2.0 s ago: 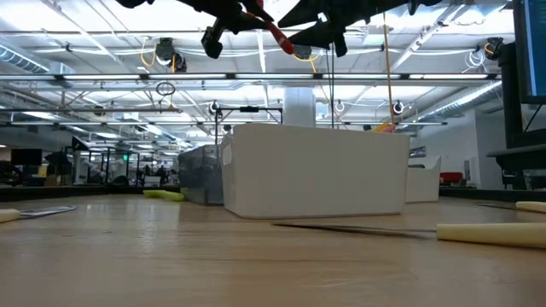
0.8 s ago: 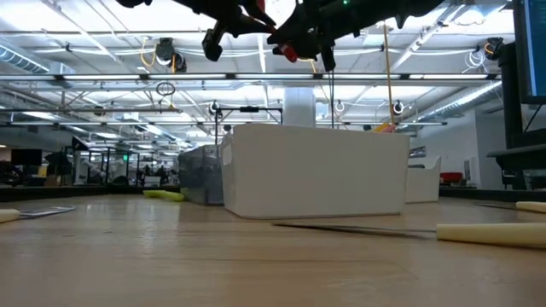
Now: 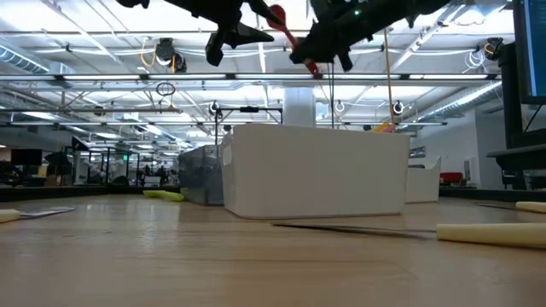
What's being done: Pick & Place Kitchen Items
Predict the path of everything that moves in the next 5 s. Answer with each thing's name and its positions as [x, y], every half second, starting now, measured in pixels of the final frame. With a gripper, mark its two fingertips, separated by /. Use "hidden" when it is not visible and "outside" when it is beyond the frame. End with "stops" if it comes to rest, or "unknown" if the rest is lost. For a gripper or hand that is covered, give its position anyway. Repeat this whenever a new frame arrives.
red plastic spoon: [292, 38] [350, 85] [386, 127] [382, 139] [379, 141] [383, 142] [390, 140] [405, 147] [420, 163] stops
robot's left gripper: [275, 34]/[283, 20] [271, 44]/[283, 24] [269, 47]/[280, 29] [267, 52]/[279, 36] [264, 60]/[276, 45] [264, 60]/[277, 45] [266, 65]/[278, 50] [260, 69]/[272, 54] [230, 96]/[243, 83] [201, 137]/[215, 127] [166, 157]/[183, 152]
robot's right gripper: [291, 59]/[292, 61] [368, 98]/[368, 97] [409, 120]/[407, 118] [397, 118]/[395, 116] [389, 125]/[386, 123] [391, 131]/[385, 125] [394, 133]/[382, 121] [404, 117]/[395, 105] [418, 105]/[411, 94] [414, 109]/[408, 98] [414, 109]/[407, 98]

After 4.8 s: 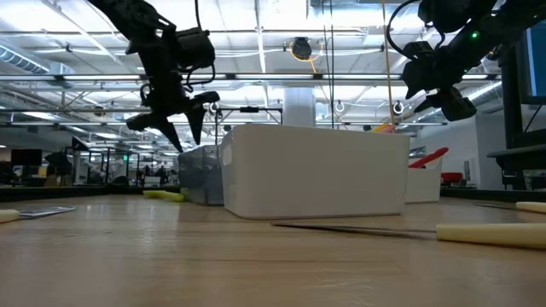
green plastic spoon: [164, 195] [164, 195] [164, 195] [164, 195] [157, 184] [164, 142] [197, 67] [233, 16] [276, 1] hidden hidden
robot's left gripper: [185, 152]/[200, 144] [157, 168]/[175, 164] [150, 190]/[169, 188] [143, 205]/[163, 204] [149, 196]/[153, 196] [150, 154]/[150, 154] [196, 71]/[197, 71] [238, 11]/[238, 10] outside outside outside
robot's right gripper: [414, 109]/[407, 98] [414, 108]/[408, 97] [415, 106]/[409, 94] [415, 106]/[409, 94] [416, 106]/[409, 95] [417, 106]/[411, 94] [413, 107]/[408, 95] [381, 114]/[380, 111] [361, 17]/[356, 37] outside/[342, 22] outside/[330, 24]

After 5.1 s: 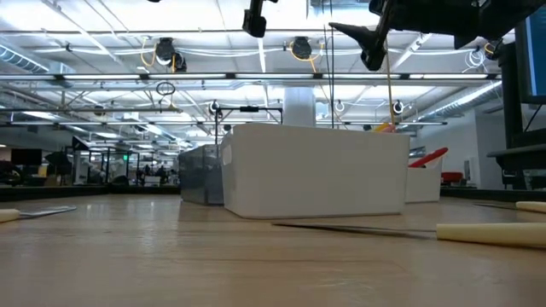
green plastic spoon: hidden hidden hidden [313, 9] [324, 26] [347, 54] [374, 82] [389, 113] [387, 125] [388, 129] [388, 133]
robot's left gripper: outside outside outside [312, 3]/[313, 2] [313, 21]/[317, 2] [308, 40]/[314, 12] [301, 49]/[307, 23] [300, 51]/[306, 25] [298, 57]/[306, 32] stops
robot's right gripper: outside/[328, 23] outside/[318, 21] outside/[304, 20] [308, 15]/[308, 19] [313, 32]/[313, 36] [355, 73]/[355, 75] [391, 93]/[391, 91] [403, 104]/[401, 102] [398, 116]/[394, 114] [395, 123]/[388, 115] [397, 113]/[386, 99]

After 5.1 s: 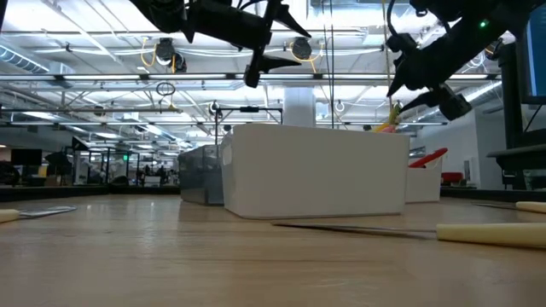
green plastic spoon: [388, 134] [403, 155] [406, 159] stops
cream-handled knife: [519, 206] [519, 206] [519, 206] [519, 206] [519, 206] [519, 206] [519, 206] [520, 207] [522, 205] [528, 191] [513, 116]
robot's left gripper: [301, 61]/[309, 35] [309, 50]/[316, 21] [309, 48]/[317, 19] [270, 37]/[282, 16] [242, 51]/[258, 33] [239, 55]/[255, 39] [238, 56]/[254, 40] [236, 59]/[252, 44] [236, 59]/[252, 43] [240, 51]/[255, 31] [238, 52]/[252, 33]
robot's right gripper: [398, 110]/[387, 96] [410, 91]/[406, 77] [421, 93]/[424, 83] [407, 90]/[408, 93] [468, 89]/[468, 106] [530, 134]/[544, 144] [519, 173]/[538, 177] [525, 190]/[544, 191] outside outside [531, 123]/[536, 126]

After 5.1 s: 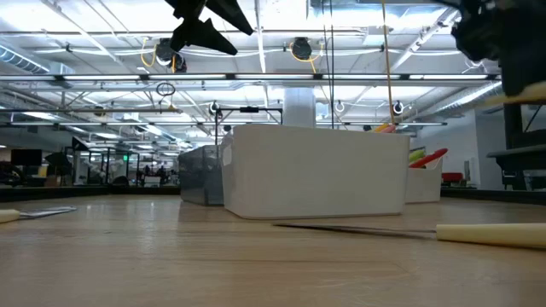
cream-handled knife: [508, 98] [408, 45] [321, 6] [288, 27] [267, 61] [254, 78] [251, 83] [252, 98] [245, 111] hidden hidden
robot's left gripper: [238, 52]/[252, 33] [238, 52]/[250, 35] [233, 58]/[248, 46] [238, 43]/[252, 31] [223, 23]/[235, 10] [223, 24]/[234, 11] [223, 25]/[234, 11] [223, 25]/[234, 11] [224, 24]/[235, 7] [226, 20]/[235, 0] outside
robot's right gripper: [519, 103]/[523, 106] [411, 6]/[413, 12] outside [286, 16]/[287, 22] [267, 49]/[269, 53] [250, 65]/[252, 68] [245, 65]/[247, 68] [249, 95]/[252, 100] [241, 98]/[247, 108] [243, 66]/[248, 81] outside

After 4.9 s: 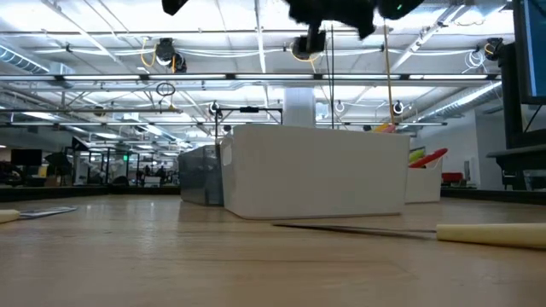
cream-handled knife: [27, 214] [27, 214] [27, 214] [27, 214] [32, 214] [41, 215] [97, 163] [184, 75] [238, 78] [215, 111] [224, 141]
robot's left gripper: outside [192, 44]/[211, 11] [127, 110]/[161, 87] [6, 159]/[62, 154] outside outside [27, 202]/[40, 201] [180, 72]/[185, 68] [239, 77]/[243, 73] [216, 99]/[221, 97] [226, 130]/[231, 129]

